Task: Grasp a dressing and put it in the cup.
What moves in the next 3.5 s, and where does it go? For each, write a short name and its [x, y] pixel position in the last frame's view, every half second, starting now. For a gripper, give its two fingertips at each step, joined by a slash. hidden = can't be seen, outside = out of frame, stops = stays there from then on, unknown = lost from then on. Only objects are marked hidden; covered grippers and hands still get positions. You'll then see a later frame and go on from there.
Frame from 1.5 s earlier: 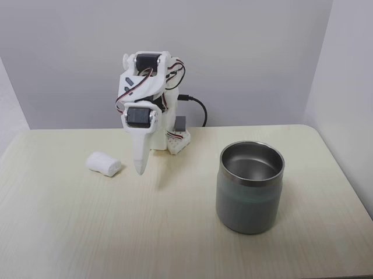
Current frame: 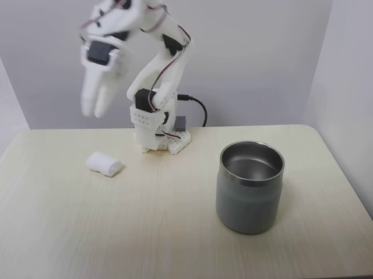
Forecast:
white rolled gauze dressing: [104, 164] [104, 164] [104, 164] [103, 160] [96, 147] [101, 127] [192, 136] [252, 146]
white robot gripper: [87, 115]/[99, 117] [91, 140]/[102, 136] [95, 166]/[106, 154] [98, 168]/[106, 157] [92, 155]/[98, 146] [99, 135]/[104, 126] [193, 144]/[188, 135] [258, 152]/[245, 143]

